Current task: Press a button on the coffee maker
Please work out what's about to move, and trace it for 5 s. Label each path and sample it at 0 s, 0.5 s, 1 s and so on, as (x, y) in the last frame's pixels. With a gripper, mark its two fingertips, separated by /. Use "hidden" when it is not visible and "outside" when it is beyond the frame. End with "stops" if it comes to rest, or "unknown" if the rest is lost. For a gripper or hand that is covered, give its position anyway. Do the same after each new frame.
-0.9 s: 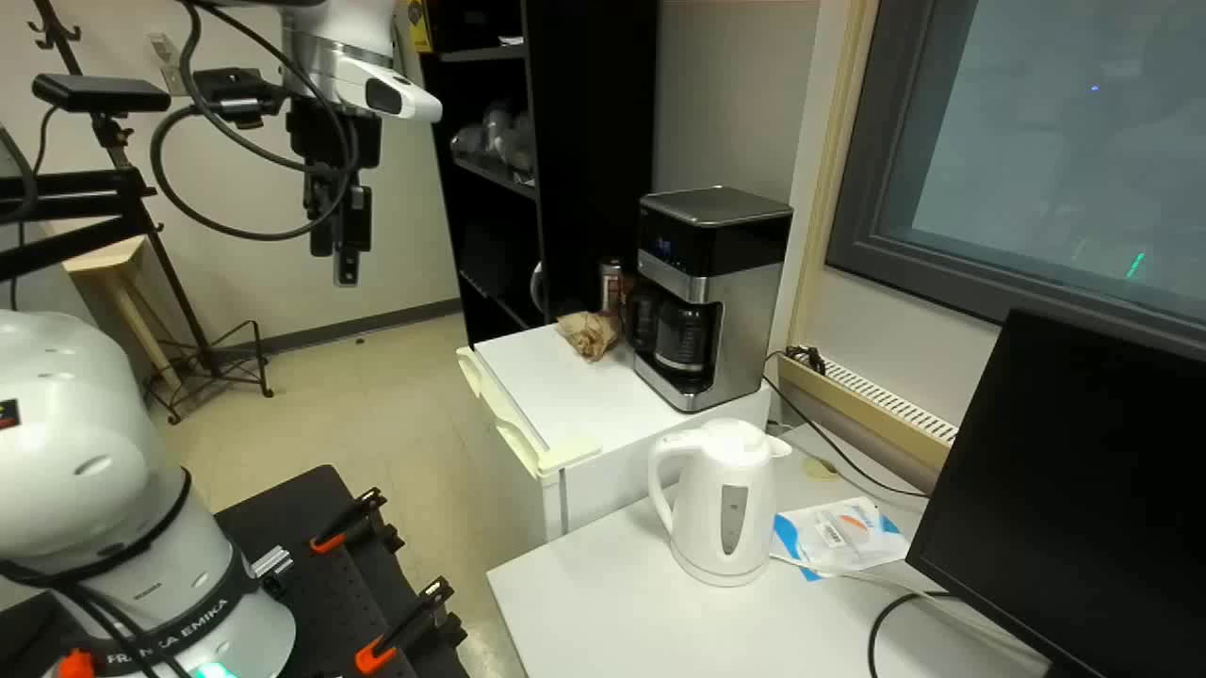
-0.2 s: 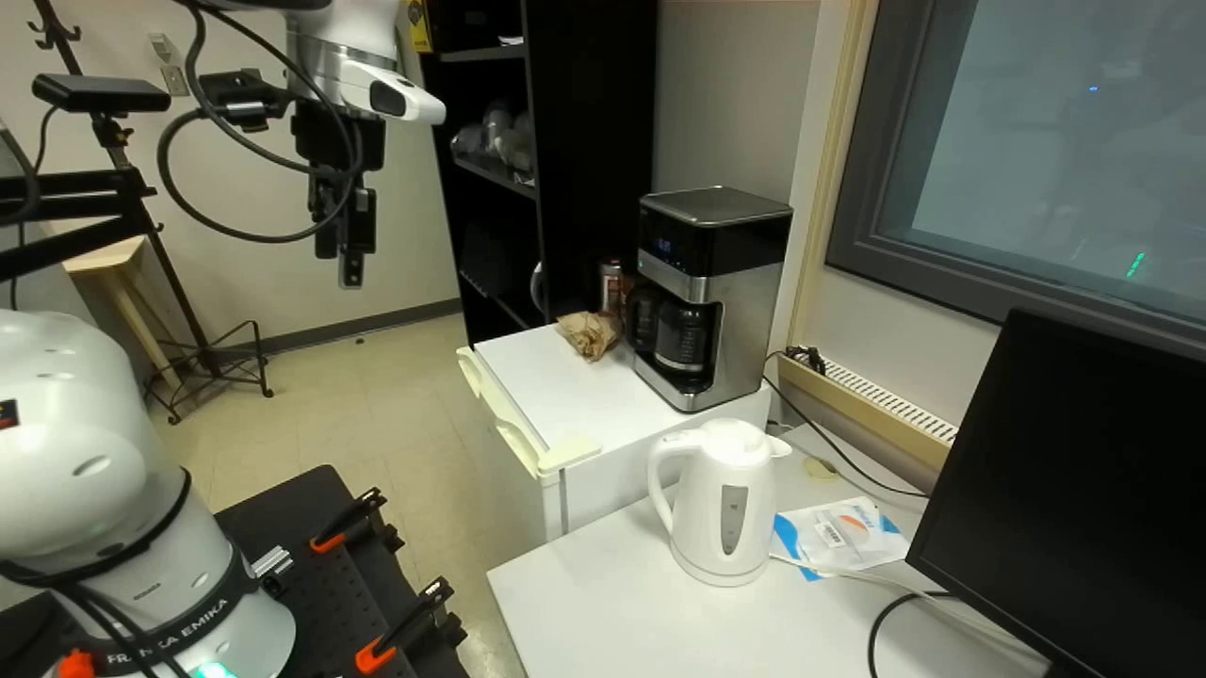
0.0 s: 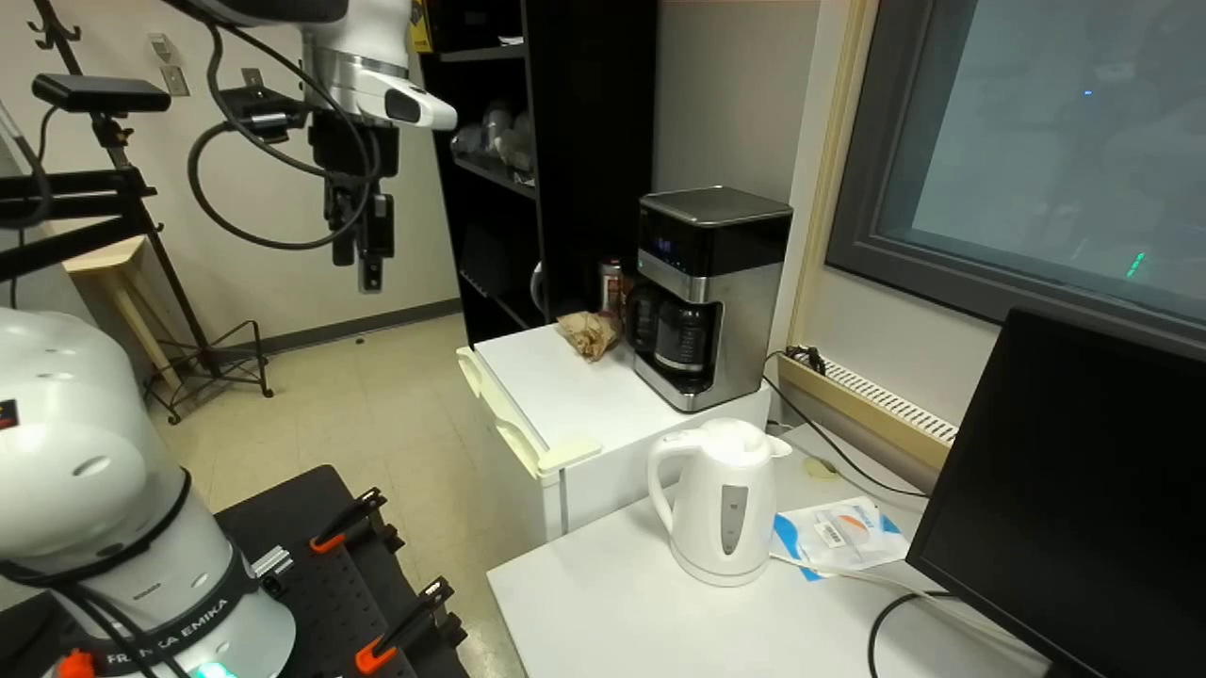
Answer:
gripper: (374, 293)/(349, 269) (432, 304)/(396, 297) (501, 292)/(459, 301) (554, 285)/(533, 294) (585, 282)/(584, 282) (622, 271)/(621, 271) (641, 275)/(640, 275) (660, 275)/(660, 275) (674, 278)/(674, 278) (675, 278)/(675, 278) (656, 286)/(655, 286)

